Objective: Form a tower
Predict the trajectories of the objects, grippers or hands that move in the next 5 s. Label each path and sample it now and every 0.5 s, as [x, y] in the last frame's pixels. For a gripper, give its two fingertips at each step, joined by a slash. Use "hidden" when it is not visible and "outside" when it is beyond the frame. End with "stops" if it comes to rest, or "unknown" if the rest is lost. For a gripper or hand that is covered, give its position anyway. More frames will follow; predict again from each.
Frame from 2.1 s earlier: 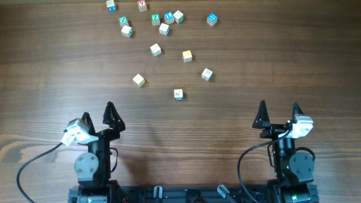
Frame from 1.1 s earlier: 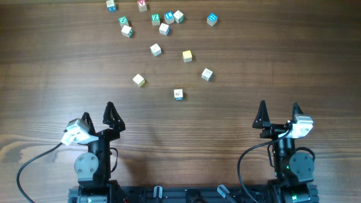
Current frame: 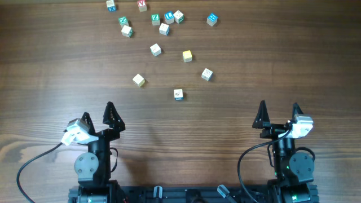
cream block with yellow side: [139, 81] [139, 81] [139, 81] [139, 81] [139, 81] [139, 81] [140, 80] [148, 84] [156, 91] stops
robot's left gripper: [87, 113]/[110, 103] [88, 113]/[110, 103] [90, 110]/[114, 100] [88, 59]/[116, 44] [126, 71]/[129, 69] [135, 84]/[150, 78] [135, 83]/[145, 78] [146, 82]/[153, 80] [154, 95]/[165, 93] [153, 78]/[168, 76] [172, 93]/[188, 92]

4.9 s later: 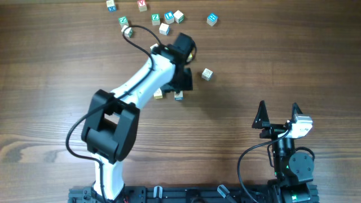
robot's left gripper: [172, 88]/[187, 87] [173, 95]/[185, 93] [178, 96]/[186, 95] [177, 95]/[188, 94] [178, 95]/[187, 94] [179, 95]/[185, 94] [159, 82]/[165, 81] [156, 91]/[162, 90] stops

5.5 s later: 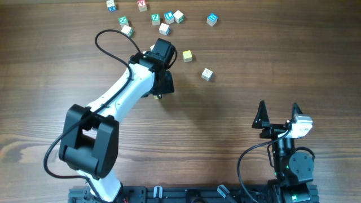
robot's left gripper: [148, 91]/[167, 88] [151, 95]/[166, 93] [152, 96]/[164, 94] [153, 94]/[162, 92] [157, 94]/[165, 93] [156, 93]/[175, 93] [133, 61]/[158, 56] [102, 66]/[125, 53] stops
robot's right gripper: [262, 101]/[293, 103] [262, 101]/[293, 103] [262, 101]/[293, 103] [262, 101]/[293, 103] [262, 101]/[293, 103] [262, 101]/[293, 103] [262, 101]/[293, 103] [263, 101]/[293, 103] [262, 92]/[299, 85] [246, 9]/outside [221, 12]/[234, 12]

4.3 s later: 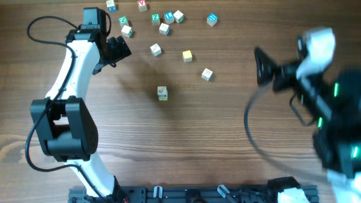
yellow-topped block: [187, 56] [187, 56] [187, 56] [187, 56] hidden hidden hidden [188, 56] [179, 69] hidden hidden
robot's right gripper: [255, 45]/[294, 32] [227, 4]/outside [188, 35]/[208, 33] [183, 55]/[197, 52] [182, 56]/[193, 51] [186, 55]/[194, 52] [188, 57]/[194, 54] [187, 51]/[194, 50] [177, 65]/[184, 66] [158, 74]/[166, 74] [158, 84]/[165, 84]

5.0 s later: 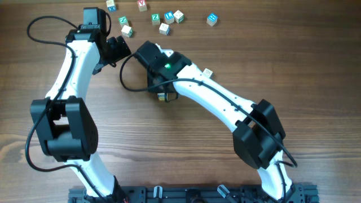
robot's right gripper: [158, 84]/[165, 84] [160, 89]/[167, 89] [160, 88]/[167, 87] [159, 88]/[166, 87] [153, 88]/[172, 86] [158, 87]/[166, 86] [157, 87]/[167, 86] [151, 87]/[171, 83] [178, 57]/[202, 59] [202, 61]/[219, 66] [206, 70]/[213, 72]

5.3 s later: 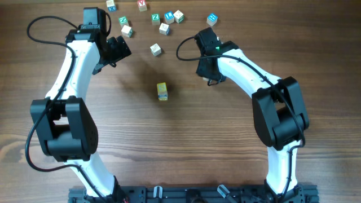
white patterned block: [208, 76] hidden hidden hidden hidden hidden hidden hidden hidden [161, 85] [161, 85]
robot's right gripper: [205, 71]/[216, 74] [208, 72]/[214, 72] [168, 70]/[175, 70] [155, 80]/[162, 78] [157, 82]/[163, 80] [158, 84]/[165, 82] [151, 86]/[171, 79] [149, 86]/[174, 80] [146, 72]/[172, 68] [179, 30]/[180, 30] [170, 23]/[170, 23]

